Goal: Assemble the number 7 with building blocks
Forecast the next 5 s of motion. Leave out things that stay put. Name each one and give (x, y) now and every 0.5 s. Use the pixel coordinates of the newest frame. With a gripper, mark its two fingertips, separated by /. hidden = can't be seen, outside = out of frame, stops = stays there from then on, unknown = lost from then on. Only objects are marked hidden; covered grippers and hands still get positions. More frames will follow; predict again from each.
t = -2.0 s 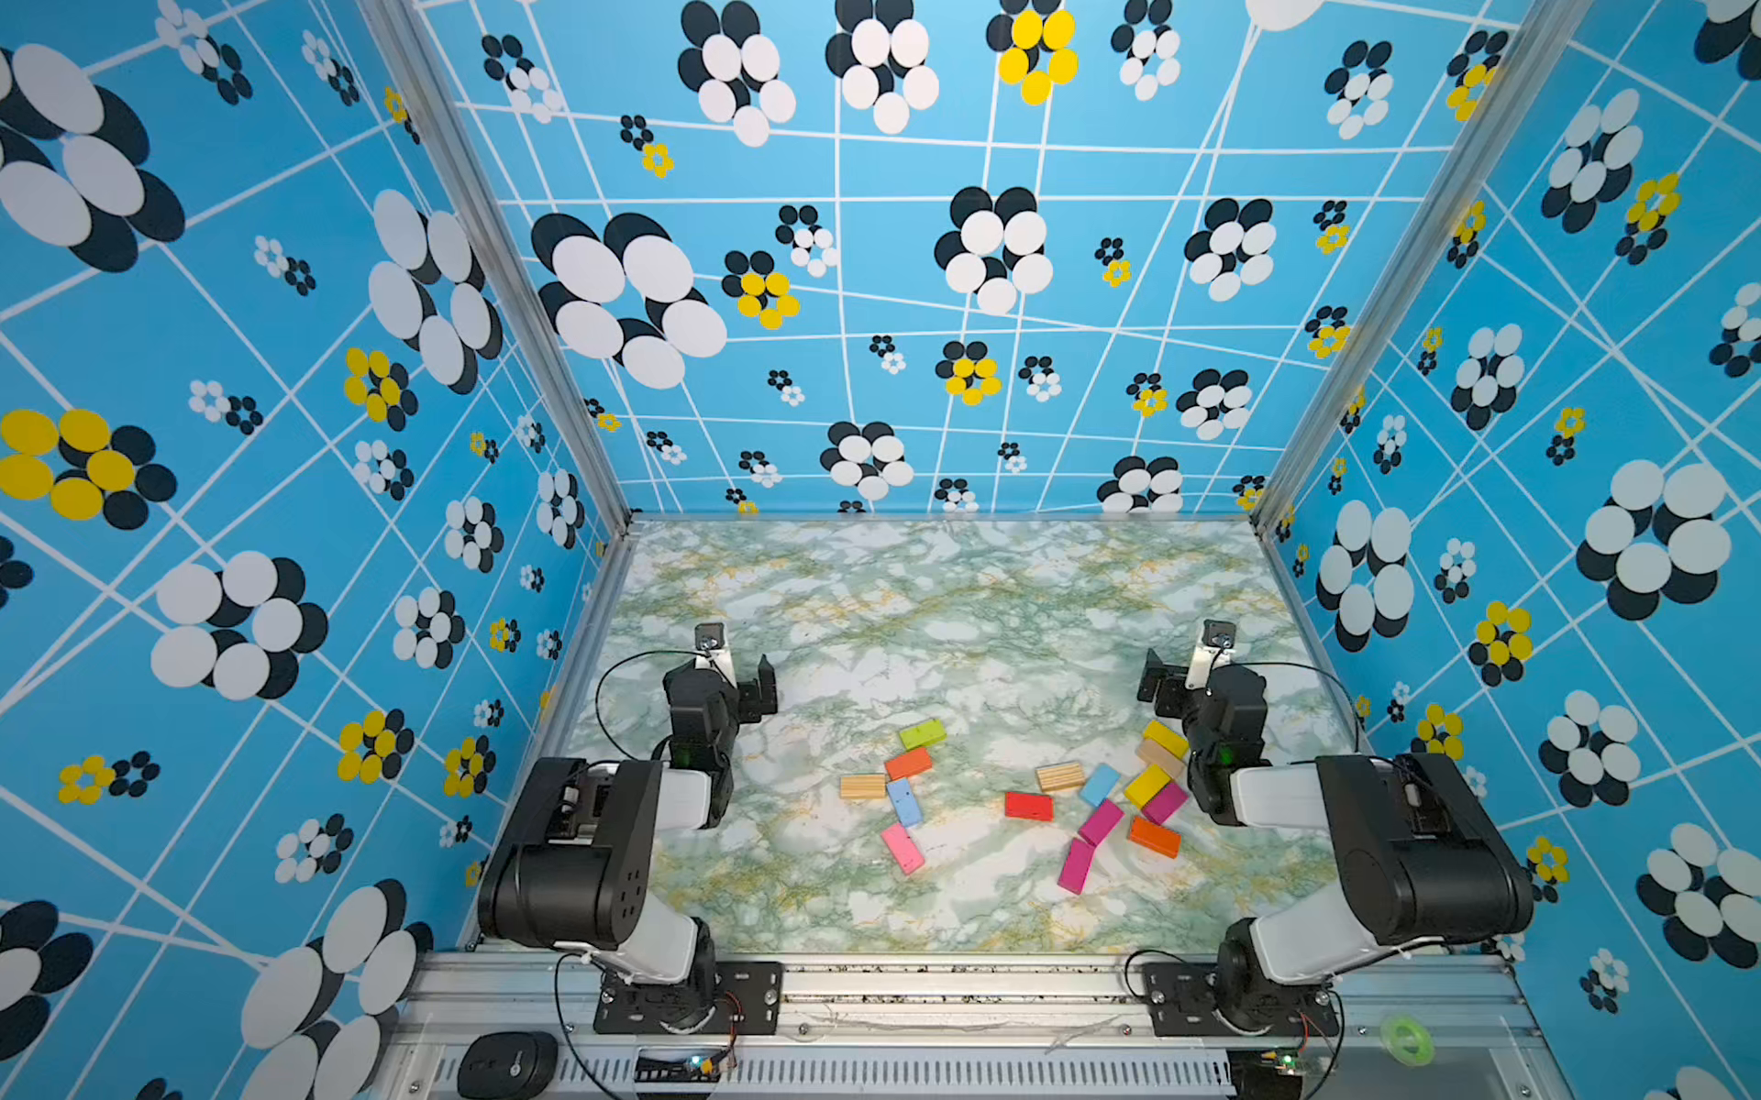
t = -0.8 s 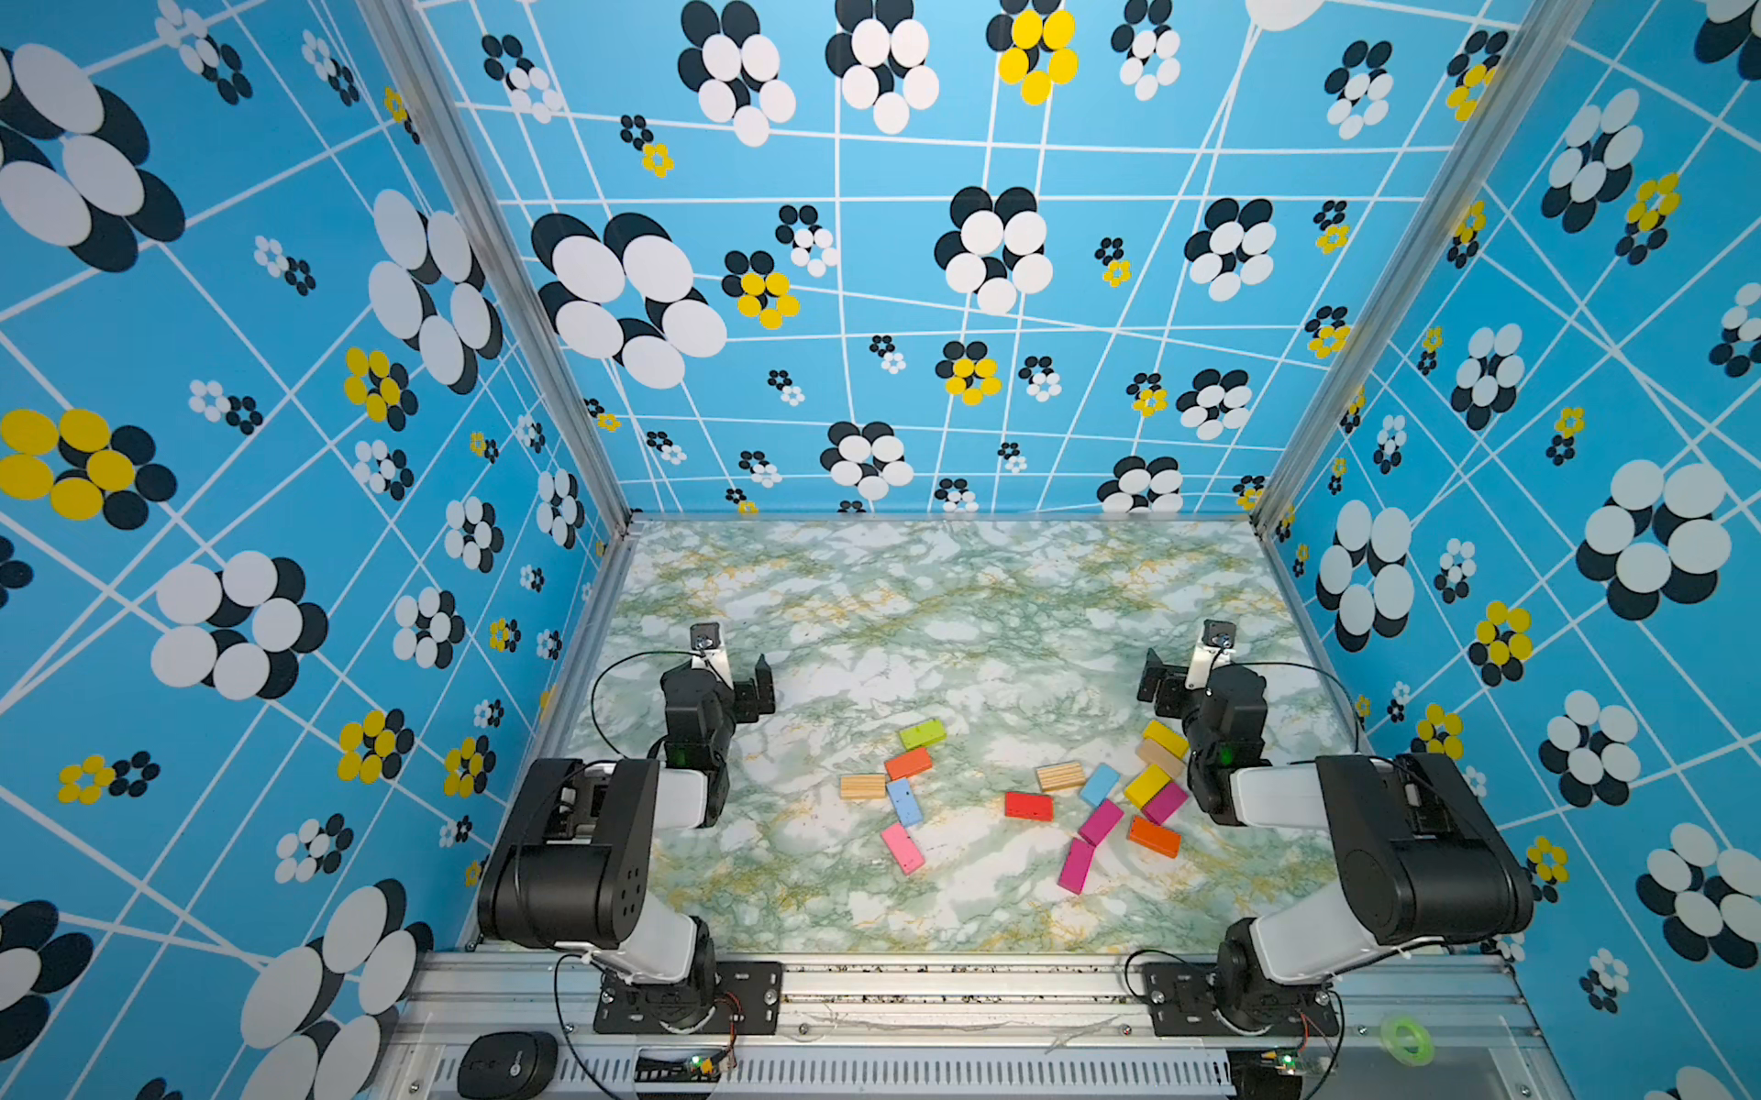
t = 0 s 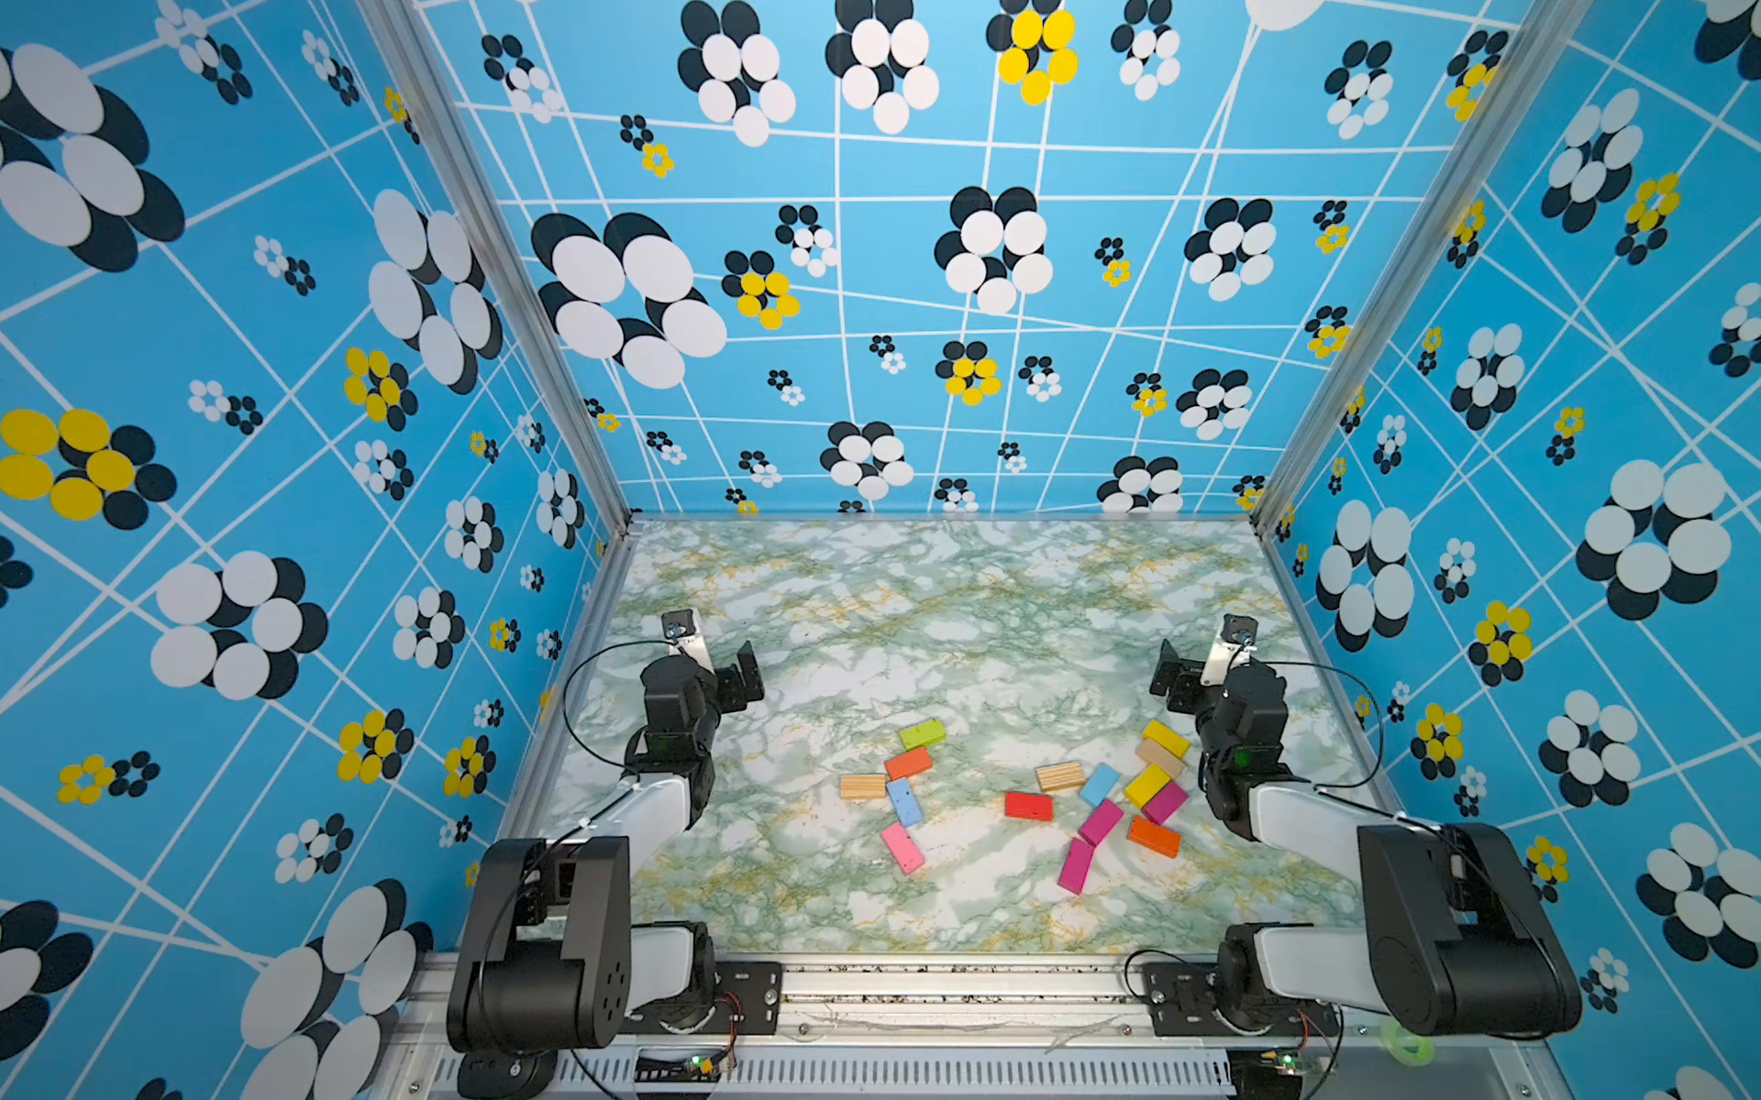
robot's left gripper: (681, 656)/(748, 646) (723, 640)/(793, 638) (837, 647)/(897, 677) (893, 671)/(940, 715) (905, 682)/(945, 732) (911, 693)/(947, 740) (915, 710)/(942, 747) (915, 720)/(936, 749) (916, 723)/(929, 741) (909, 715)/(920, 732) (908, 692)/(914, 711)
robot's right gripper: (1167, 642)/(1236, 653) (1171, 602)/(1237, 623) (1134, 645)/(1192, 670) (1122, 658)/(1177, 686) (1117, 659)/(1172, 686) (1108, 665)/(1163, 691) stops

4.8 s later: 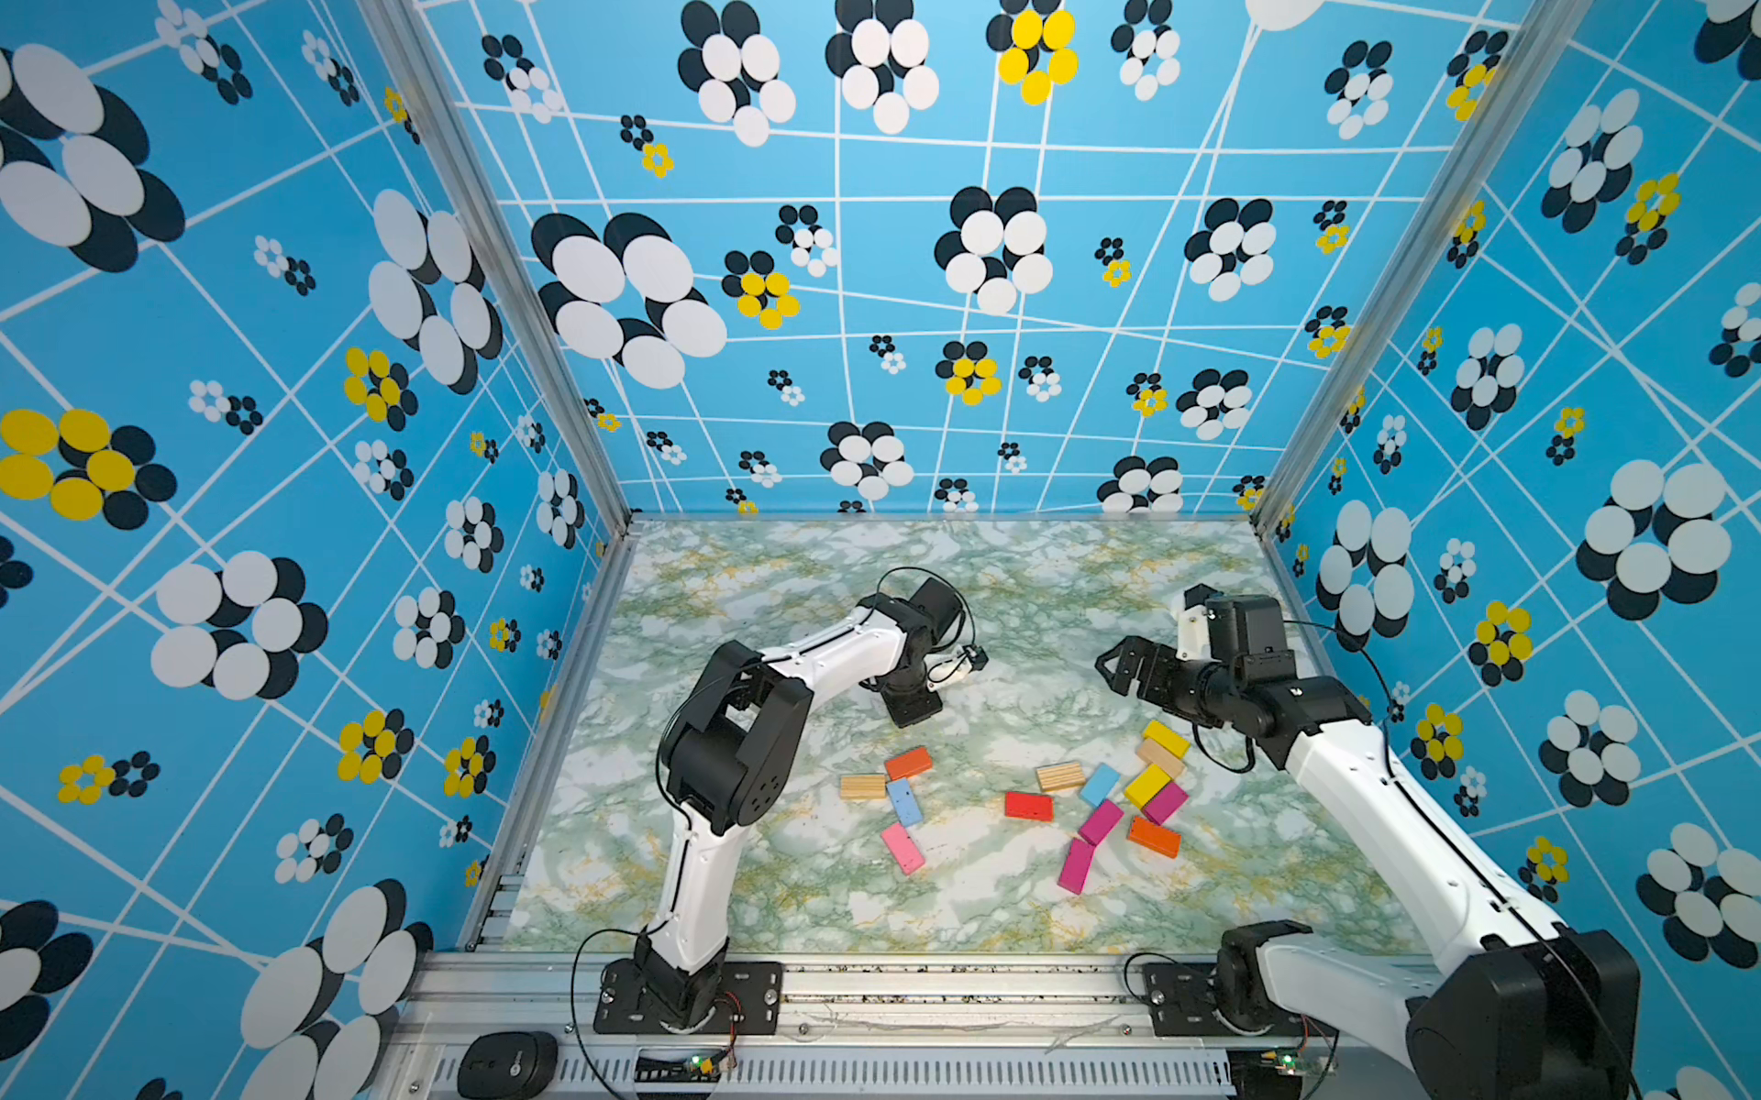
robot's left gripper: (907, 702)/(916, 720) (897, 697)/(898, 716) (890, 700)/(890, 719) (892, 700)/(891, 719) (897, 687)/(897, 725) (895, 665)/(896, 713) (876, 628)/(903, 686) (830, 626)/(888, 653) (793, 637)/(842, 622) (783, 651)/(826, 623) (777, 663)/(821, 636)
robot's right gripper: (1099, 662)/(1156, 686) (1093, 669)/(1151, 693) (1095, 673)/(1154, 697) (1098, 675)/(1158, 698) (1099, 678)/(1158, 701) (1098, 677)/(1157, 701) (1090, 684)/(1150, 705) (1042, 718)/(1102, 726) (1009, 716)/(1069, 719) (967, 737)/(1013, 710) (957, 780)/(952, 722)

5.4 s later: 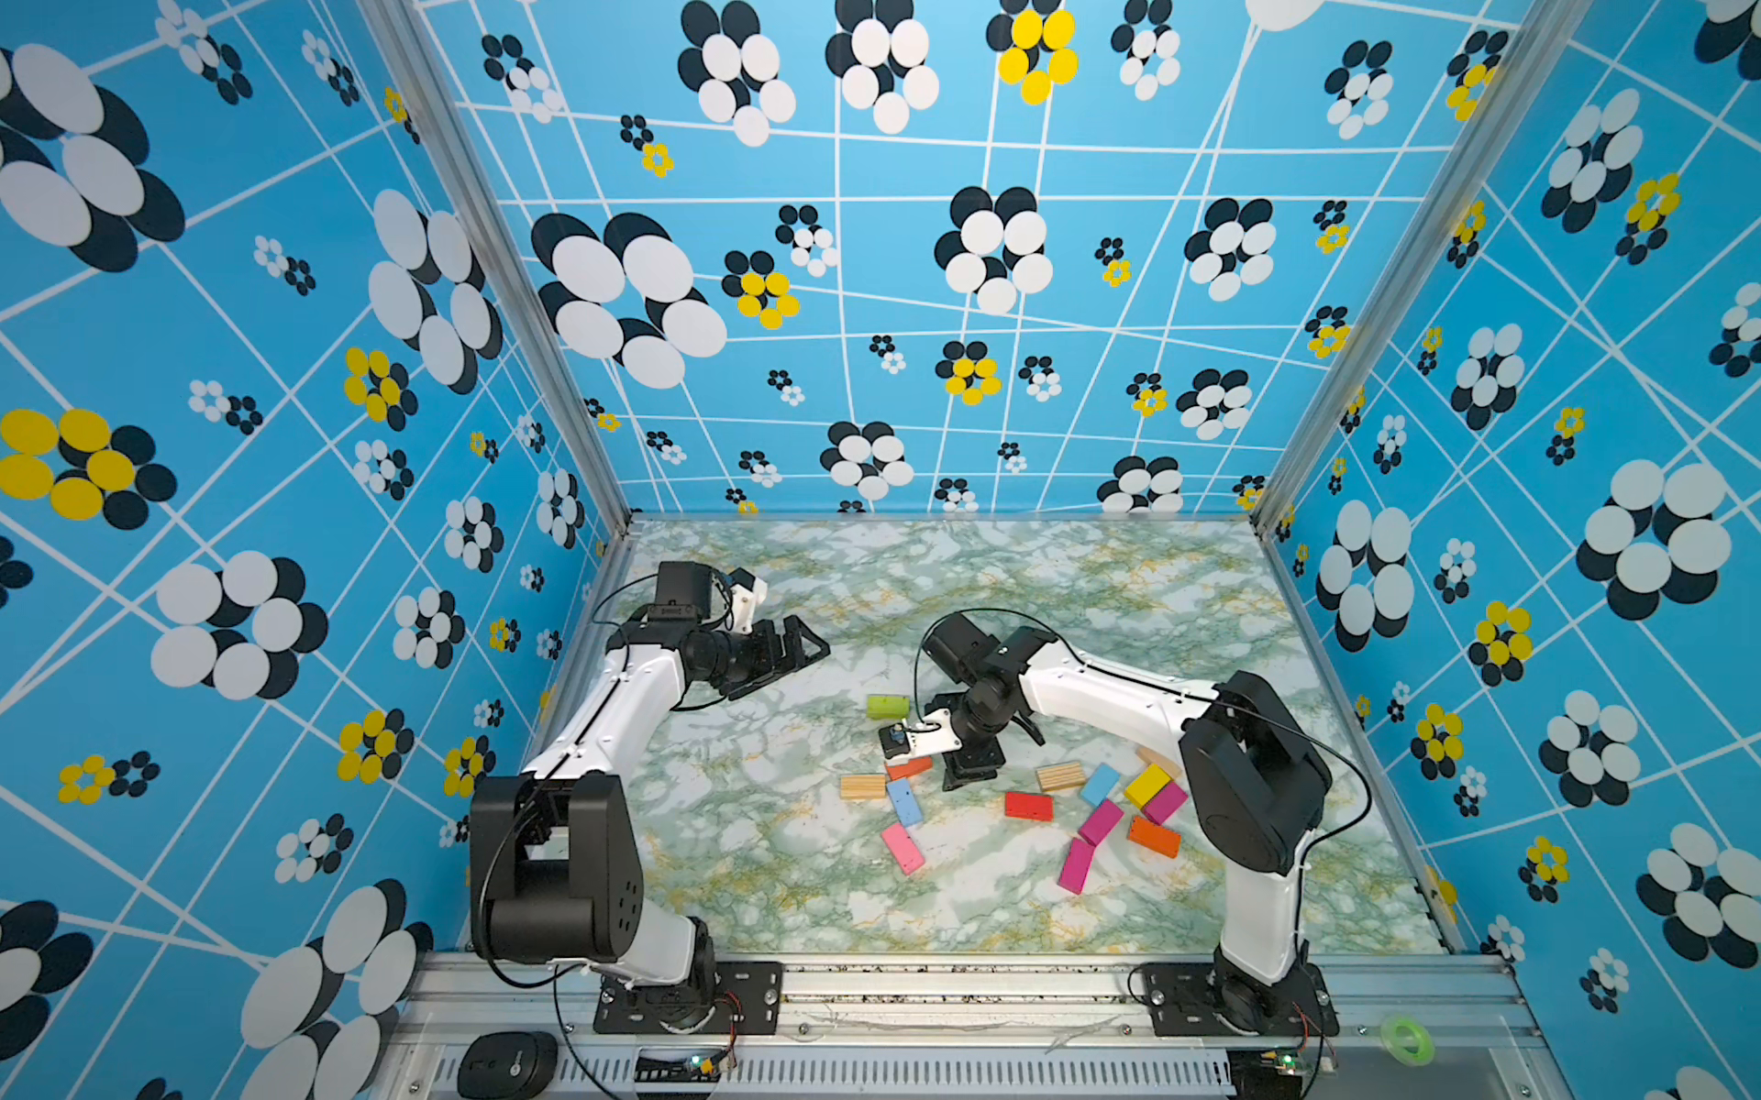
orange block: (908, 762) (908, 762) (908, 762) (912, 756) (931, 724) (933, 696) stops
robot's right gripper: (946, 788)/(931, 744) (925, 782)/(909, 740) (920, 781)/(906, 745) (908, 769)/(903, 750) (943, 729)/(943, 710) (938, 705)/(939, 687) (936, 716)/(937, 699) stops

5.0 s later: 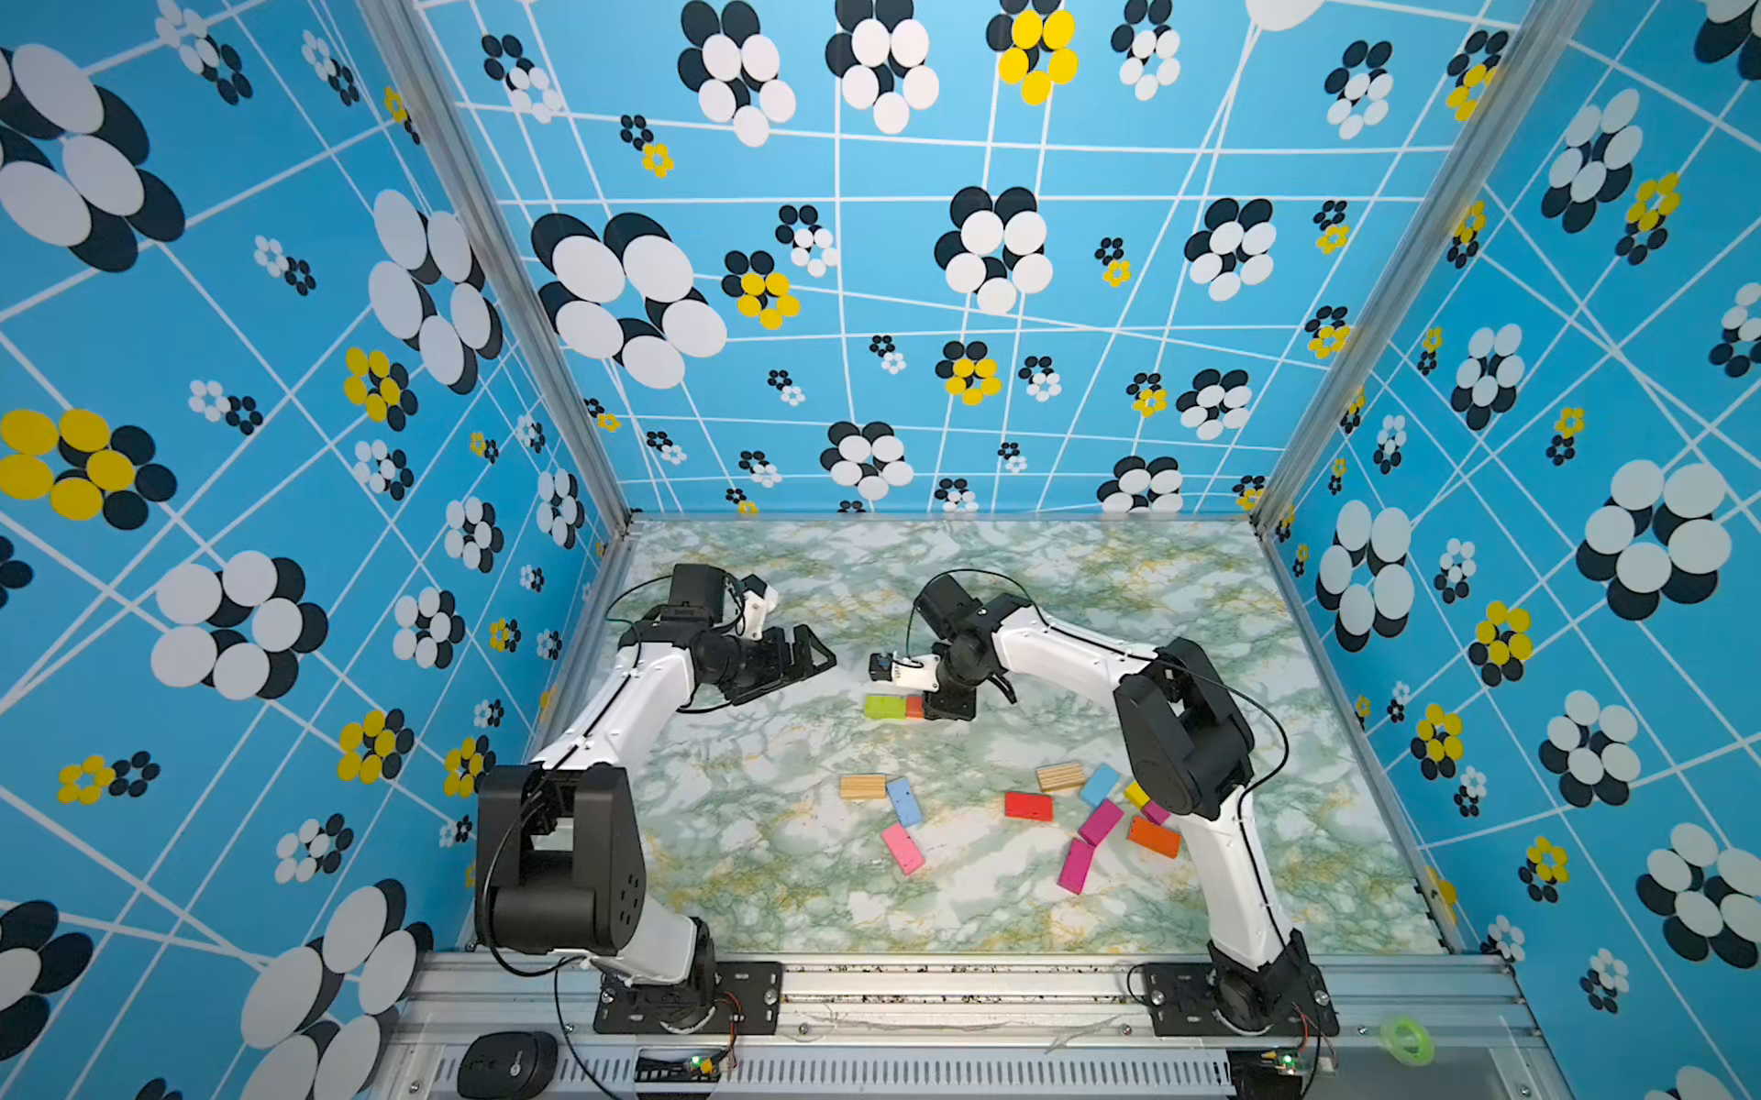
robot's left gripper: (784, 681)/(834, 661) (784, 681)/(834, 661) (784, 681)/(834, 661) (785, 669)/(834, 650) (761, 685)/(810, 660) (746, 720)/(799, 696) stops
robot's right gripper: (928, 716)/(929, 699) (927, 719)/(928, 702) (923, 740)/(935, 683) (964, 597)/(1020, 569) (945, 772)/(999, 750) (885, 817)/(931, 795) (883, 818)/(926, 799) (884, 814)/(918, 799) (892, 814)/(914, 805) (921, 784)/(940, 779) (958, 766)/(978, 765)

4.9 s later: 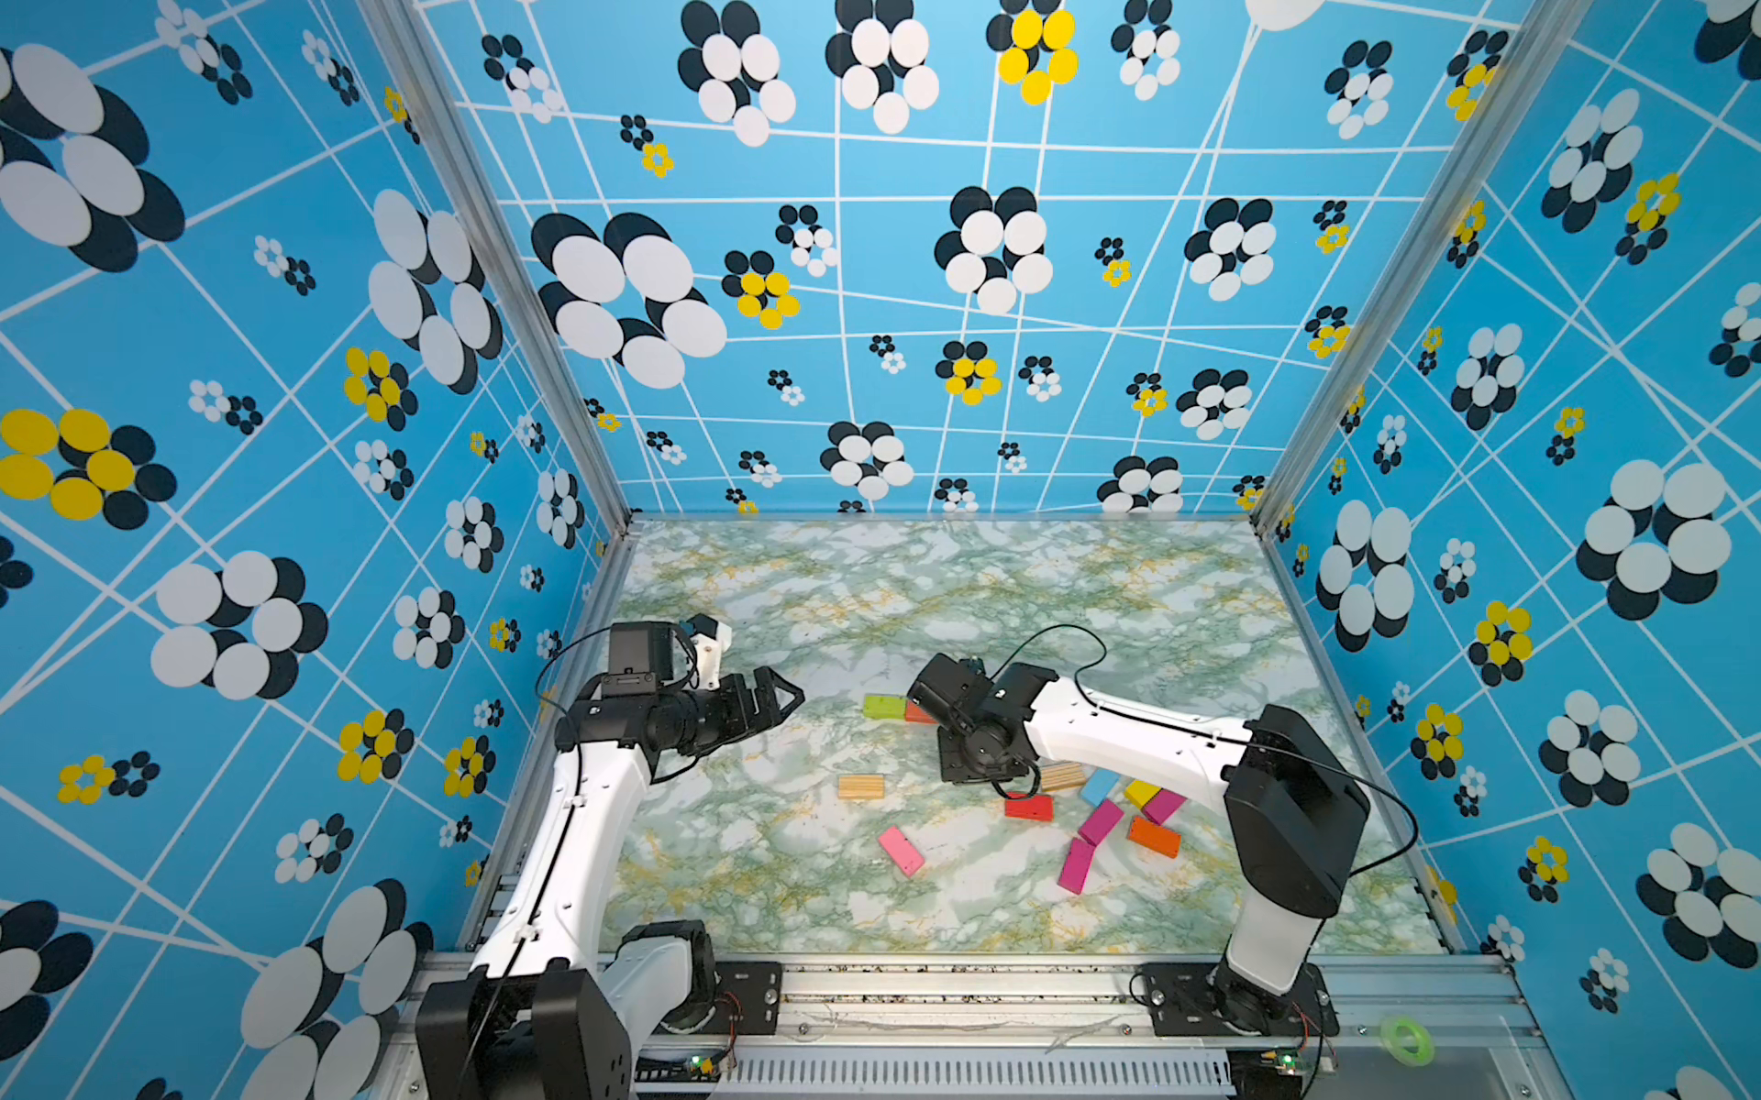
robot's right gripper: (960, 767)/(980, 765) (944, 773)/(963, 773) (926, 759)/(944, 760) (924, 752)/(943, 753) (927, 748)/(945, 749) (927, 749)/(951, 751) (917, 749)/(965, 754) (910, 753)/(965, 773) (914, 740)/(956, 775) (909, 746)/(950, 786) (907, 740)/(941, 784)

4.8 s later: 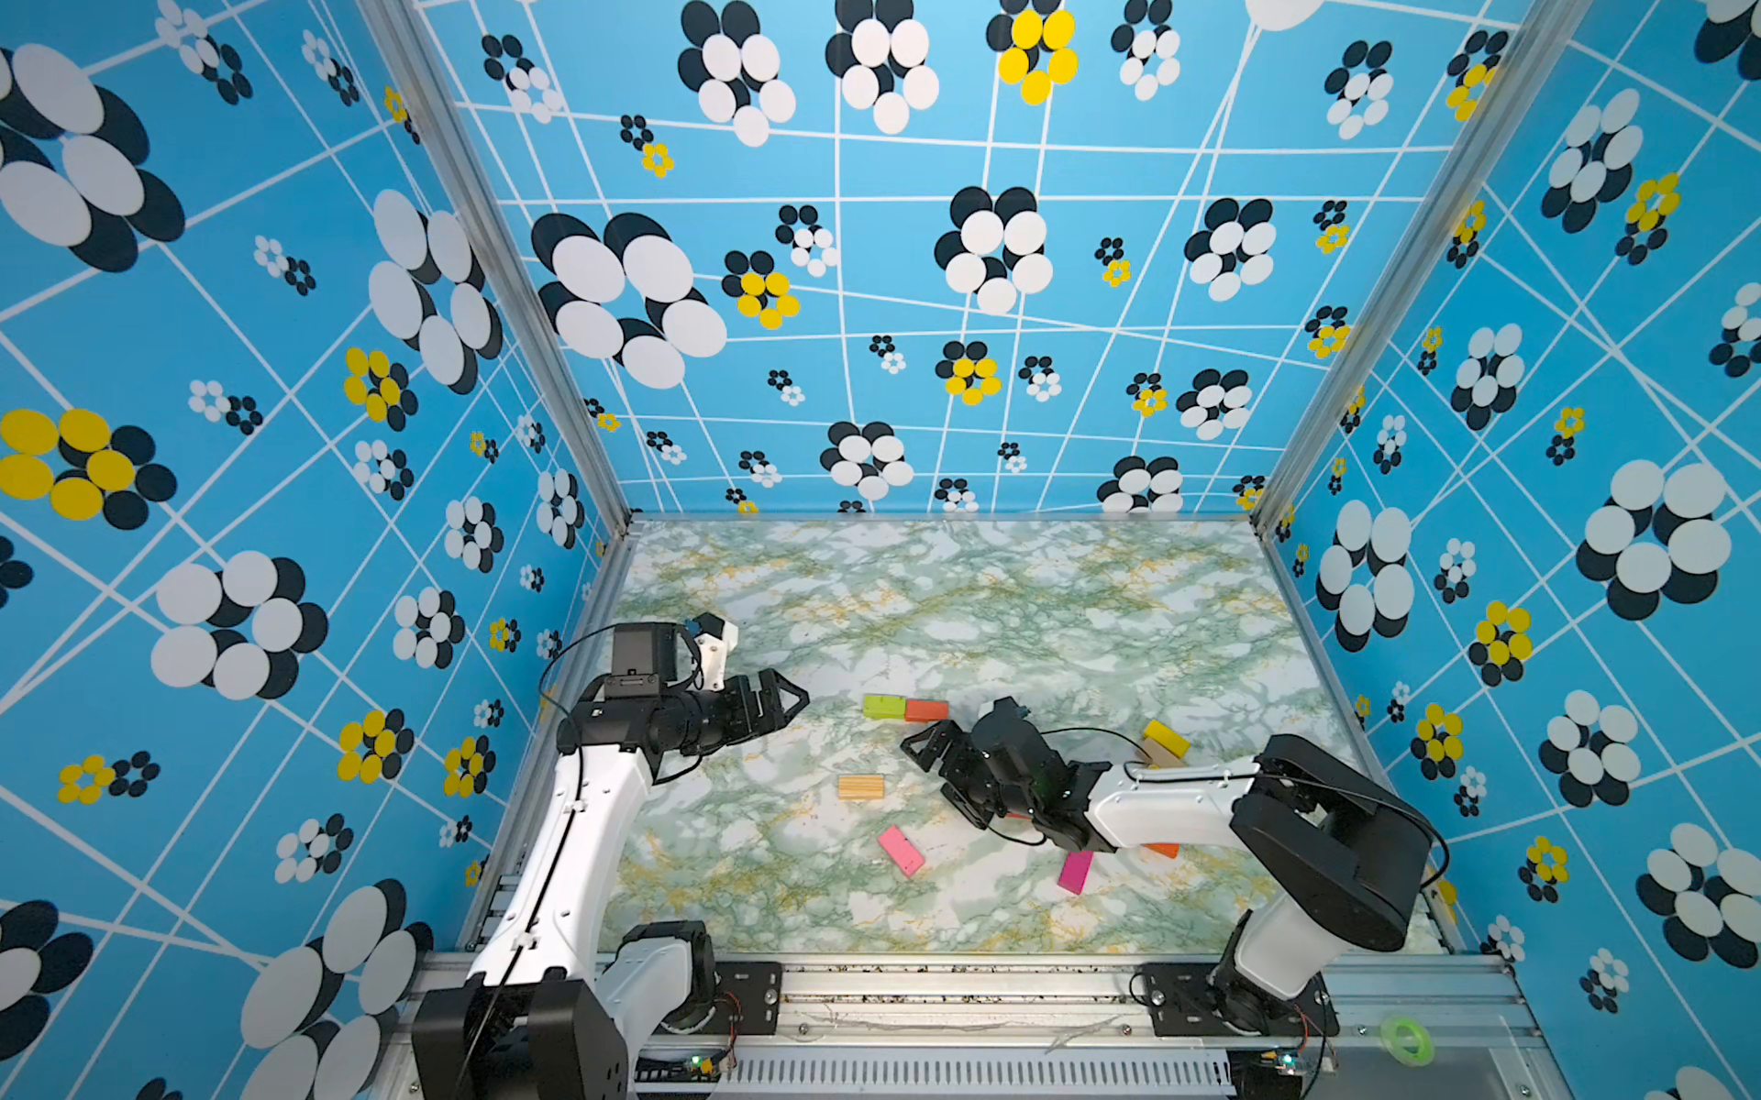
robot's left gripper: (753, 719)/(807, 698) (755, 719)/(808, 699) (755, 719)/(808, 699) (755, 718)/(809, 700) (755, 719)/(809, 700) (755, 719)/(809, 700) (763, 719)/(814, 699) (833, 727)/(878, 699) (847, 713)/(893, 686) stops
robot's right gripper: (905, 744)/(942, 786) (910, 733)/(942, 778) (908, 727)/(938, 772) (906, 724)/(936, 769) (906, 722)/(936, 768) (904, 719)/(932, 764) (929, 723)/(974, 760) (931, 701)/(976, 725) (916, 706)/(957, 730) stops

